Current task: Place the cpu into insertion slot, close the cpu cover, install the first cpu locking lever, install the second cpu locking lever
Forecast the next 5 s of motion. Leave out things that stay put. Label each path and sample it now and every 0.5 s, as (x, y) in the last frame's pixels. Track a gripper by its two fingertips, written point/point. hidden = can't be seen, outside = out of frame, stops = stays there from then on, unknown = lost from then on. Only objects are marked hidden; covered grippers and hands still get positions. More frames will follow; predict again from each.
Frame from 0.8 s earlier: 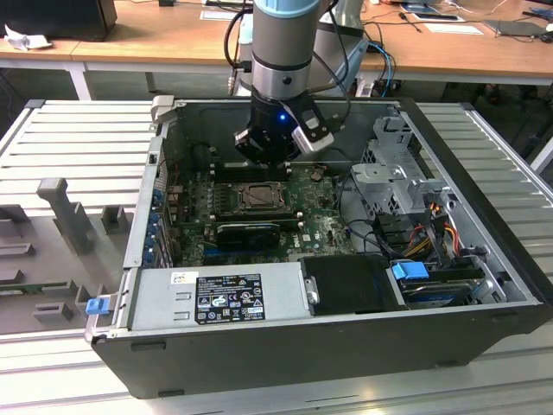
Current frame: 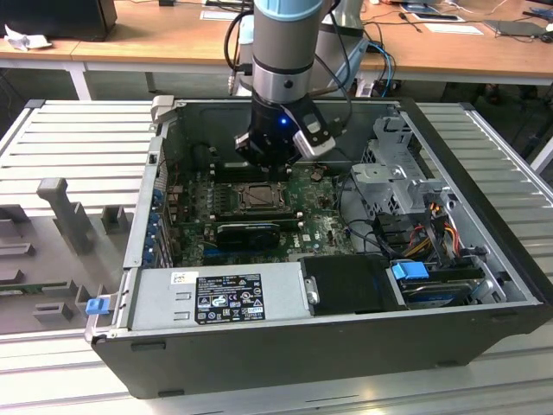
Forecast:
gripper: (272, 182)/(272, 182) (272, 184)/(272, 184) (273, 187)/(272, 187) (273, 192)/(273, 192) (273, 199)/(273, 199) (268, 203)/(268, 203) (259, 207)/(259, 207) (250, 209)/(250, 209) (249, 213)/(248, 213) (243, 214)/(243, 214) (238, 214)/(237, 214)

